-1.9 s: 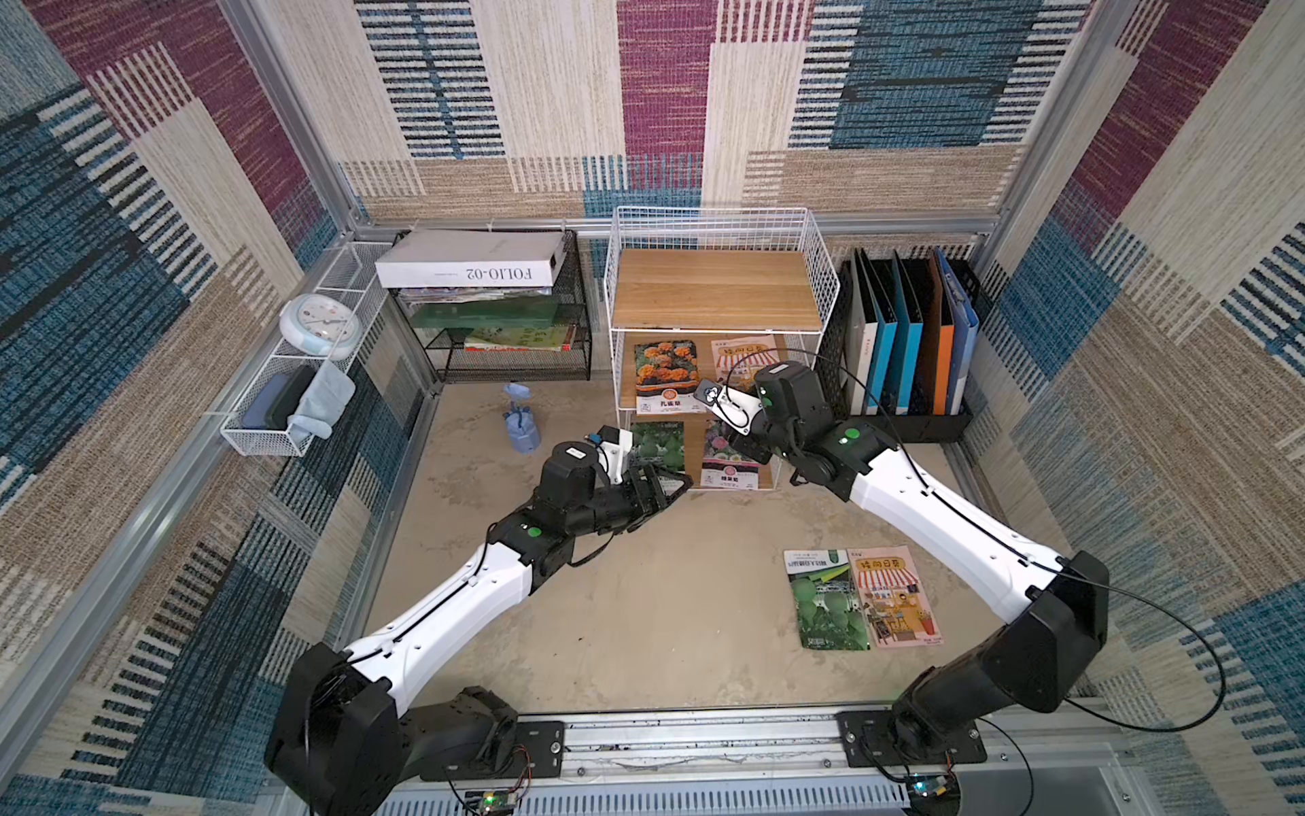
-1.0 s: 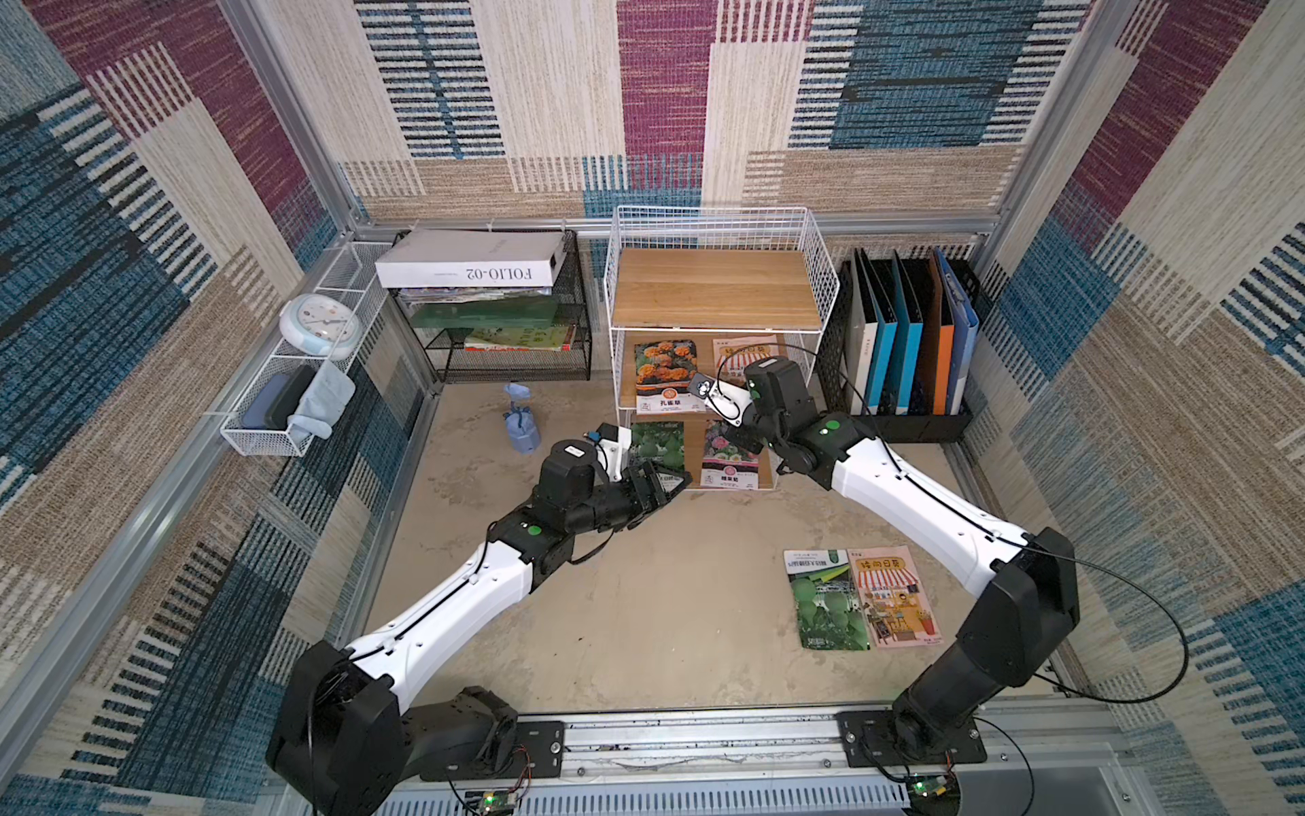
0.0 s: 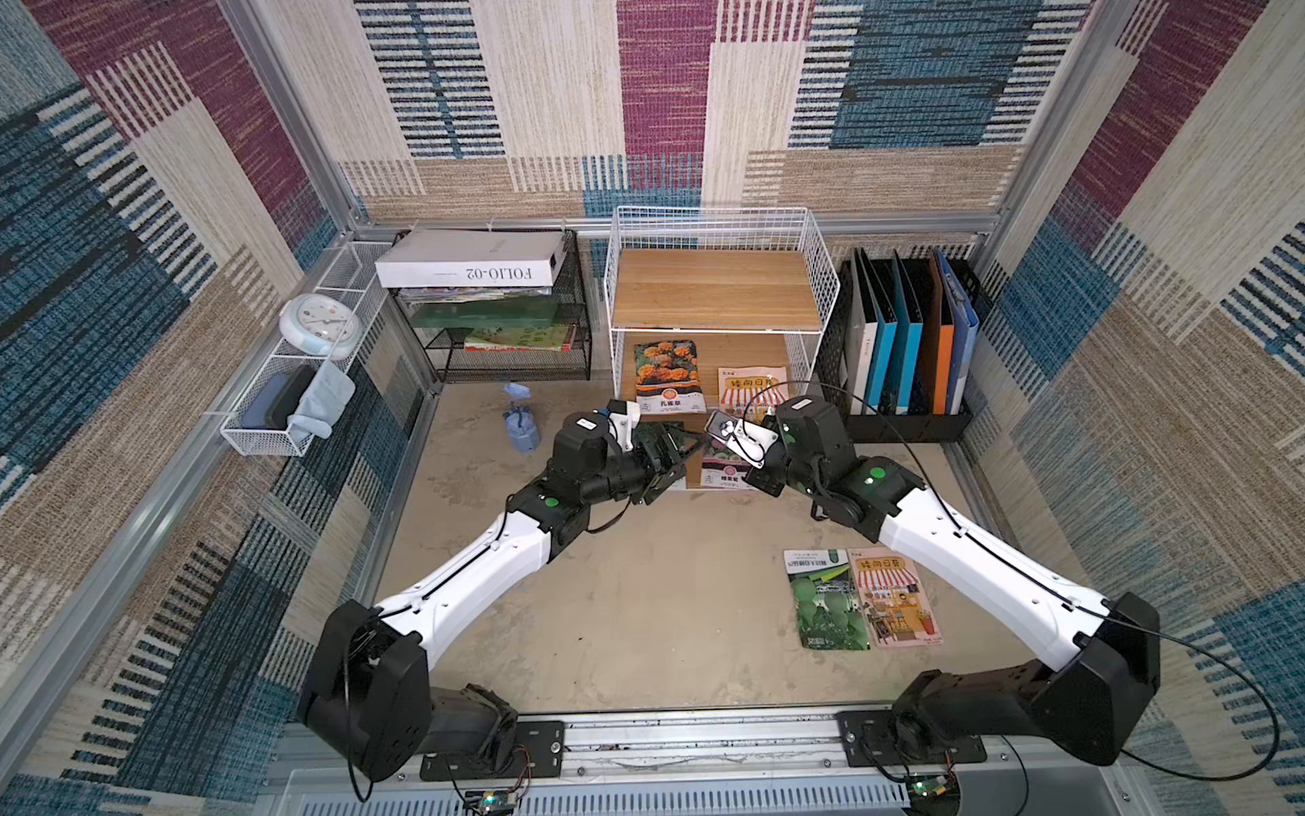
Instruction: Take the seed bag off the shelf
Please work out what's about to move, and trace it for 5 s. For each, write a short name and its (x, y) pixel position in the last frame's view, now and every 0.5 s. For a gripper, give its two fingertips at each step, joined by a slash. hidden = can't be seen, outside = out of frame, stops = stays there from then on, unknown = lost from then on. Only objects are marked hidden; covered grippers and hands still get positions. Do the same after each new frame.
pink striped-awning seed bag: (752, 404) (740, 424) (738, 428) (746, 435) (746, 476) (746, 550) (752, 575) (760, 588) (763, 592) stops
robot's left gripper: (683, 469)/(705, 439) (713, 453)/(732, 419) (739, 444)/(743, 437) (749, 446)/(750, 445) (745, 484)/(746, 483) (742, 575)/(744, 574) (750, 598)/(752, 597) (761, 599)/(762, 598) (749, 606)/(761, 601) (727, 607)/(754, 601) (684, 580)/(717, 575)
robot's right gripper: (738, 442)/(739, 440) (728, 463)/(729, 460) (729, 467)/(730, 465) (730, 482)/(743, 455) (751, 512)/(789, 453) (745, 510)/(790, 462) (738, 515)/(787, 478) (738, 522)/(787, 488) (740, 525)/(789, 490) (741, 524)/(791, 490) (728, 504)/(771, 464)

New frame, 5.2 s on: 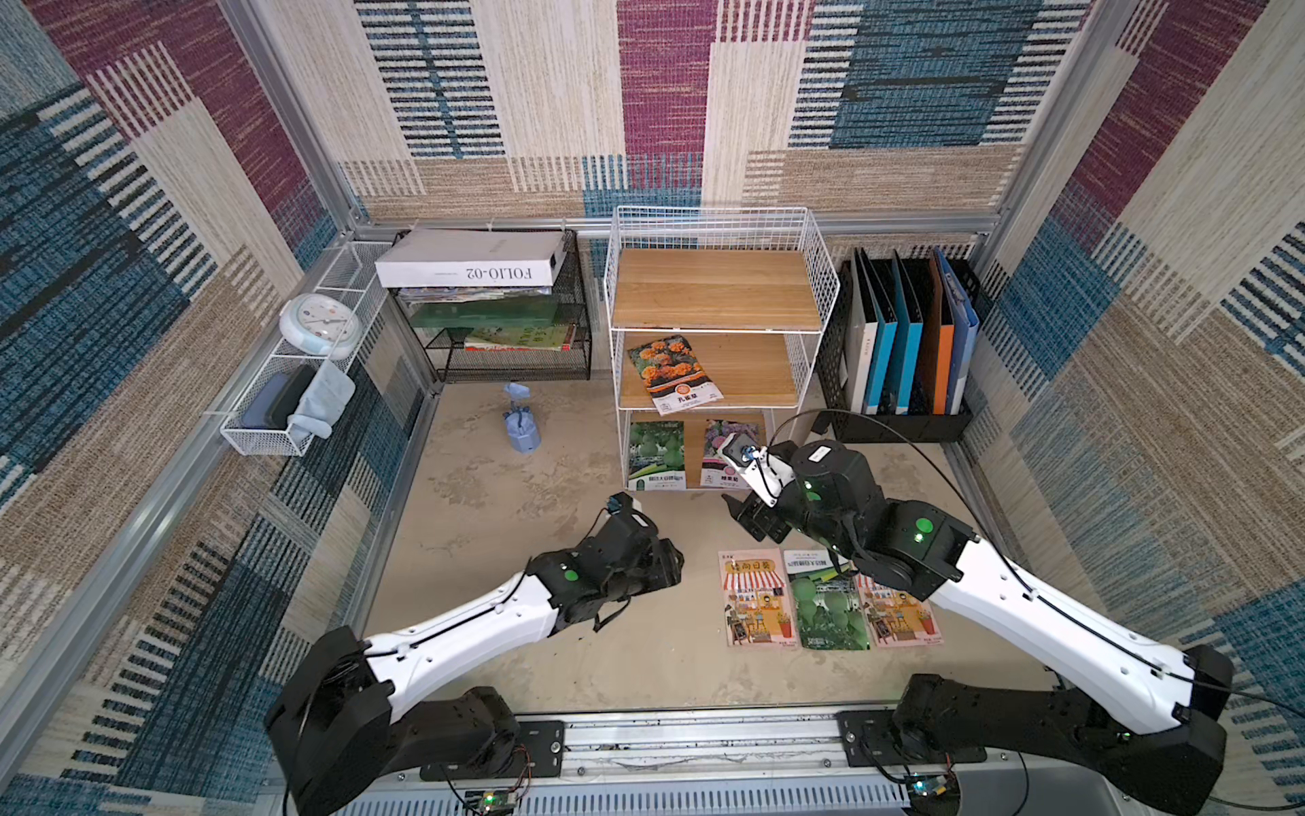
orange marigold seed bag: (675, 373) (675, 373) (672, 373) (669, 371) (668, 373) (662, 384) (656, 407) (652, 429) (648, 436) (646, 455) (645, 514)
robot's left gripper: (649, 569)/(682, 559) (619, 529)/(644, 506) (625, 503)/(644, 481) (624, 498)/(642, 476) (622, 492)/(640, 471) (619, 481)/(638, 453) (625, 463)/(638, 426) (642, 441)/(650, 416) (655, 434)/(656, 432) (651, 445)/(652, 444) (646, 503)/(647, 502)
robot's right gripper: (724, 496)/(757, 454) (677, 452)/(690, 420) (667, 429)/(681, 392) (666, 419)/(677, 390) (669, 409)/(672, 401) (663, 421)/(664, 418) (654, 456)/(655, 454) (645, 479)/(646, 477) (644, 483)/(645, 480) (646, 504)/(657, 467) (685, 532)/(715, 471)

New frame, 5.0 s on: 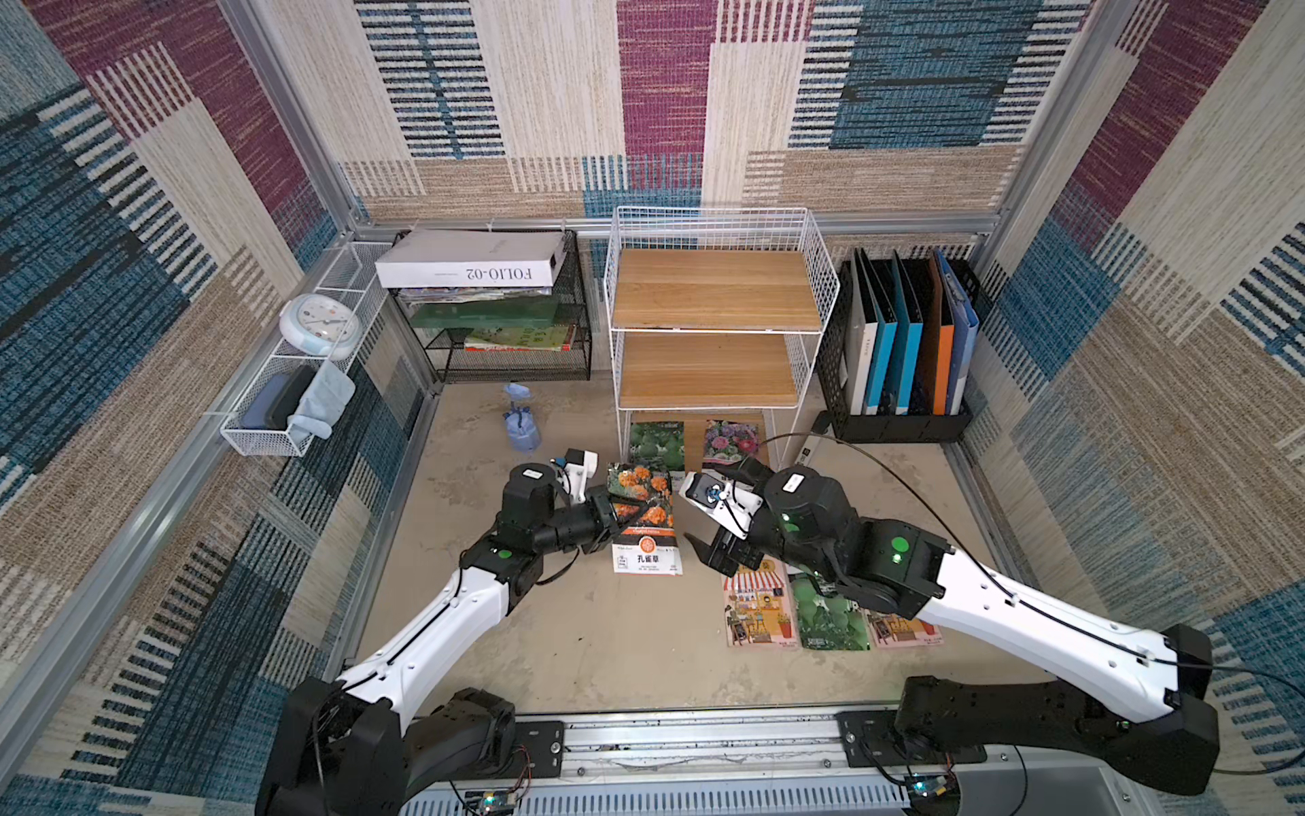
orange marigold seed bag: (644, 518) (667, 592) (681, 592) (699, 592) (694, 594) stops
robot's left gripper: (646, 509)/(648, 508) (673, 591)/(674, 590) (685, 583)/(687, 582) (699, 584)/(700, 583) (698, 583)/(700, 582) (692, 594)/(694, 593) (683, 592)/(685, 591) (689, 587)/(691, 586) (678, 586)/(696, 580) (644, 598)/(667, 593) (616, 581)/(654, 574)
robot's right gripper: (687, 534)/(718, 472) (694, 538)/(736, 488) (694, 550)/(739, 509) (701, 556)/(746, 516) (704, 561)/(749, 521) (705, 562)/(749, 522) (706, 564)/(750, 524) (708, 564)/(752, 523) (709, 564)/(753, 523) (708, 563)/(753, 523) (718, 554)/(756, 517)

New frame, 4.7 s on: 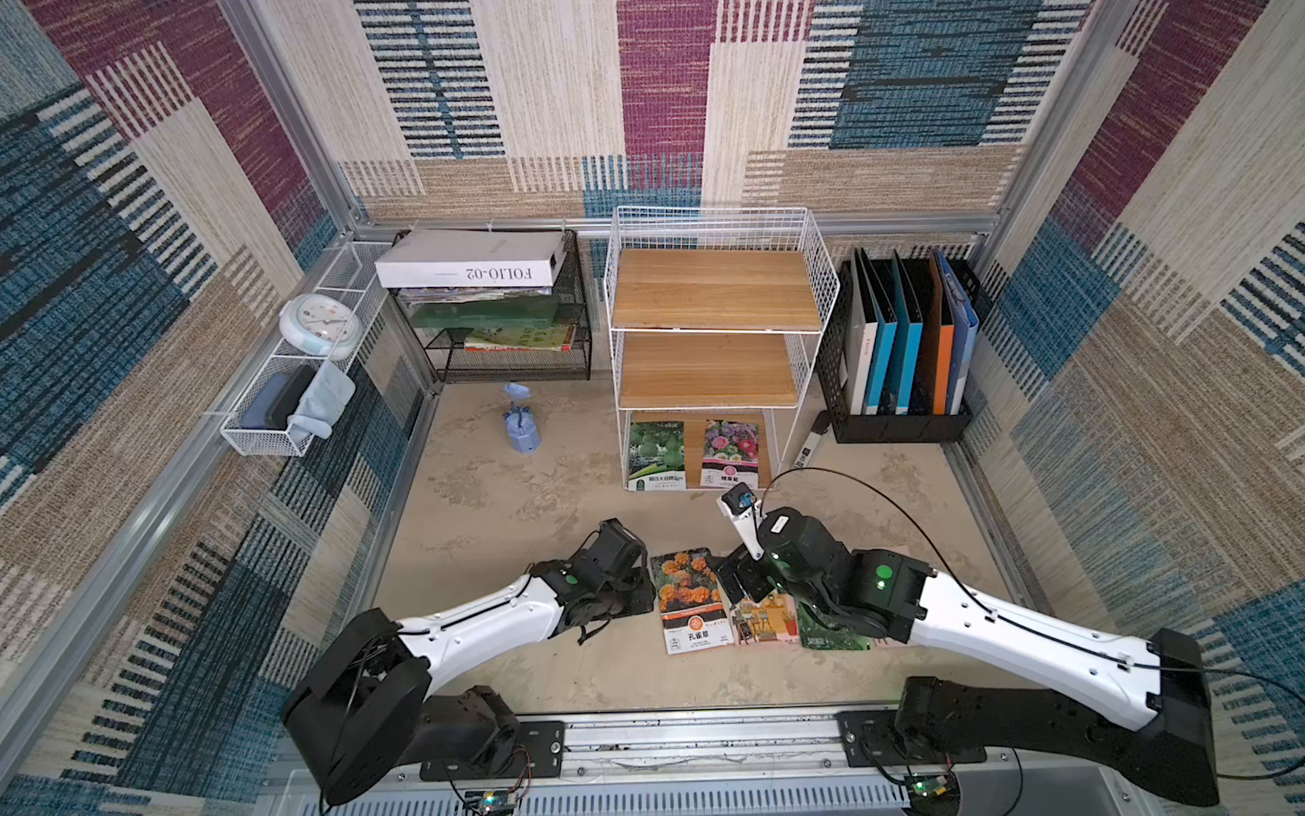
robot's left gripper: (629, 598)/(654, 593) (617, 583)/(653, 573) (622, 568)/(652, 556) (617, 569)/(647, 556) (615, 571)/(645, 557) (607, 575)/(638, 561) stops
robot's right gripper: (708, 559)/(753, 522) (720, 547)/(752, 509) (712, 517)/(734, 485) (717, 497)/(736, 470) (717, 491)/(731, 472) (715, 484)/(726, 470) (725, 491)/(726, 490) (728, 491)/(729, 490) (711, 460)/(713, 459) (710, 447)/(711, 447) (718, 444)/(720, 444)

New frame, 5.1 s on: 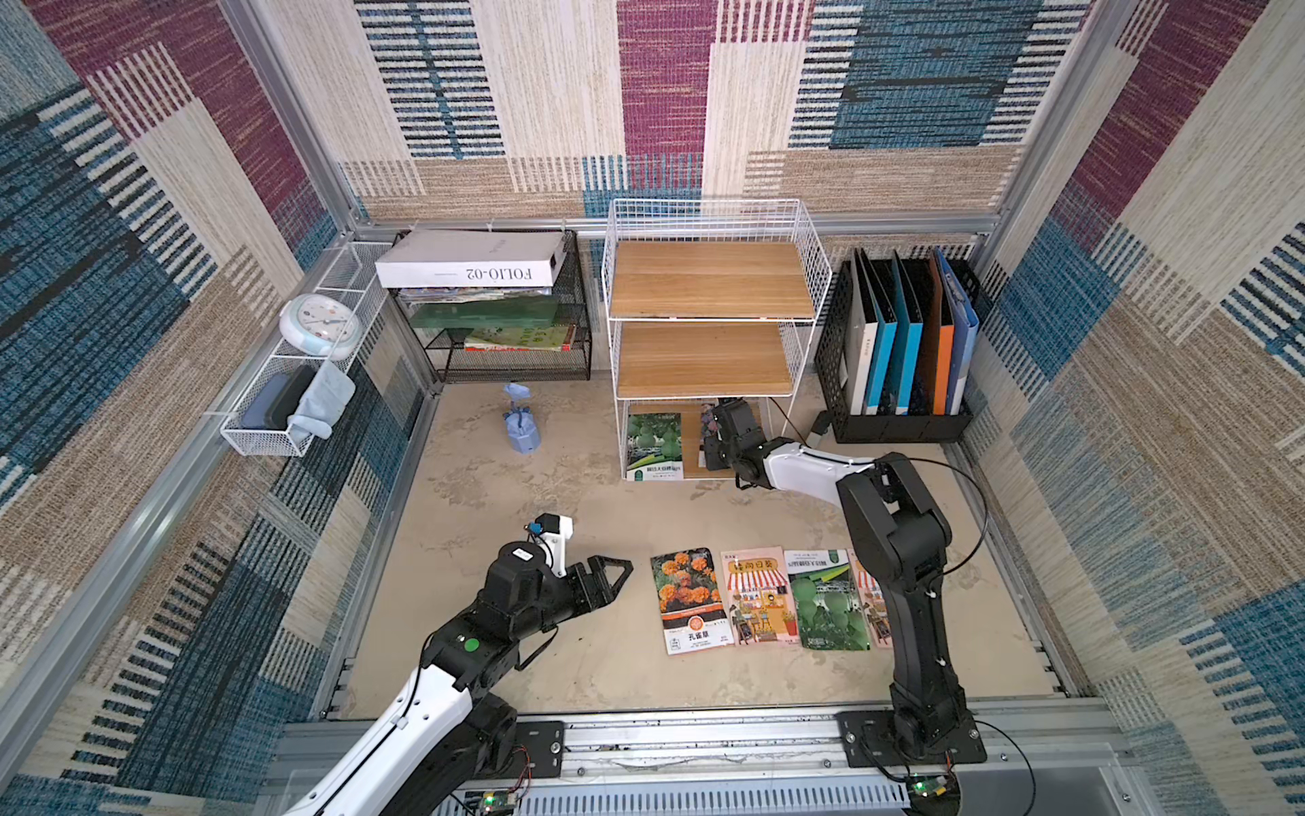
pink and purple flower seed bag: (728, 435) (728, 437) (732, 449) (732, 453) (732, 453) (729, 453) (728, 452) (729, 449) (733, 446) (730, 458) (720, 480)
robot's left gripper: (602, 579)/(631, 566) (600, 578)/(629, 565) (600, 578)/(629, 565) (599, 577)/(628, 565) (598, 577)/(627, 565) (602, 575)/(630, 562) (604, 573)/(633, 559) (604, 573)/(633, 559) (603, 574)/(631, 560) (612, 563)/(643, 546) (628, 529)/(658, 511)
robot's right gripper: (719, 444)/(721, 444) (718, 449)/(719, 448) (722, 463)/(724, 463) (725, 456)/(727, 456) (721, 487)/(744, 474) (727, 499)/(752, 469) (724, 492)/(745, 464) (720, 490)/(735, 468) (723, 487)/(724, 486) (726, 500)/(727, 498) (724, 501)/(725, 499)

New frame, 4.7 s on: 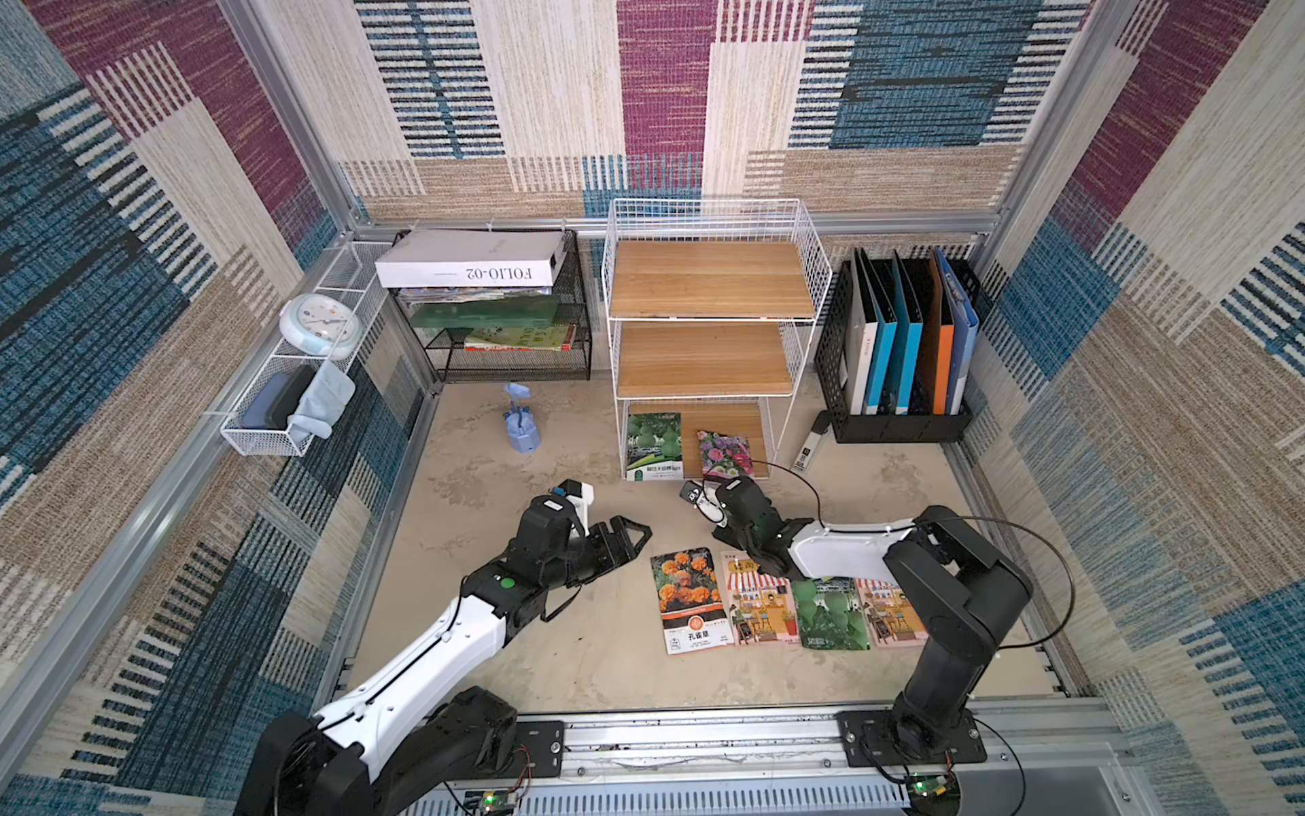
pink and purple flower seed bag: (728, 465) (716, 487) (704, 509) (701, 508) (694, 505) (687, 494) (681, 506) (675, 517) (675, 518) (675, 506) (677, 507)
robot's left gripper: (619, 550)/(650, 533) (632, 523)/(660, 503) (653, 505)/(677, 483) (662, 505)/(686, 480) (674, 495)/(682, 486) (678, 493)/(680, 492) (672, 501)/(674, 500) (661, 525)/(662, 526) (661, 531)/(662, 532) (662, 520)/(663, 521) (662, 520)/(663, 521)
robot's right gripper: (726, 500)/(727, 499) (719, 502)/(720, 501) (707, 507)/(708, 505) (707, 506)/(708, 504) (697, 515)/(699, 513) (696, 539)/(711, 512) (713, 554)/(747, 510) (716, 516)/(748, 489) (707, 530)/(719, 501) (702, 524)/(706, 504) (696, 513)/(696, 511)

